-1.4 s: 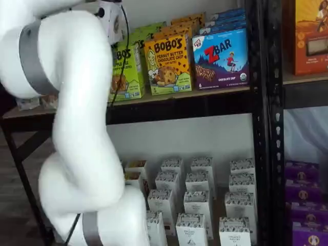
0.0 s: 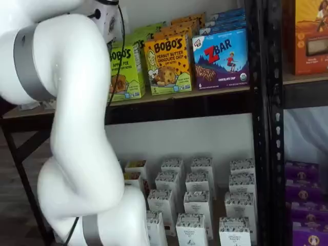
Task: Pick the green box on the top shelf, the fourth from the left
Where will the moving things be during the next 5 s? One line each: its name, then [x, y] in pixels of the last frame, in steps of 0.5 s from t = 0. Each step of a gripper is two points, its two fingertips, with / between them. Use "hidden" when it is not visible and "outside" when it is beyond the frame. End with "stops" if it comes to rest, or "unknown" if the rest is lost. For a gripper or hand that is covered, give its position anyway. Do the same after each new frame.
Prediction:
white robot gripper: [84, 53]/[98, 55] [86, 49]/[100, 54] [90, 47]/[104, 52] [95, 47]/[109, 52] [99, 47]/[113, 52] [101, 48]/[115, 52] [103, 49]/[117, 53] [104, 52]/[118, 53] [104, 54]/[119, 54] stops

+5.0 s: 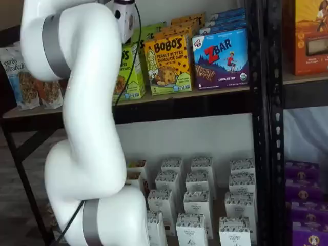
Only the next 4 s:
green Bobo's apple pie box: [125, 73] [125, 73] [125, 73] [125, 73] [124, 73] [124, 73] [122, 74] [118, 76] [116, 77]
white robot gripper: [106, 56]/[118, 54] [107, 56]/[117, 54] [107, 56]/[117, 54] [108, 56]/[116, 54] [108, 55]/[116, 54] [107, 55]/[115, 53] [104, 55]/[113, 54] [101, 56]/[109, 55] [98, 57]/[107, 55]

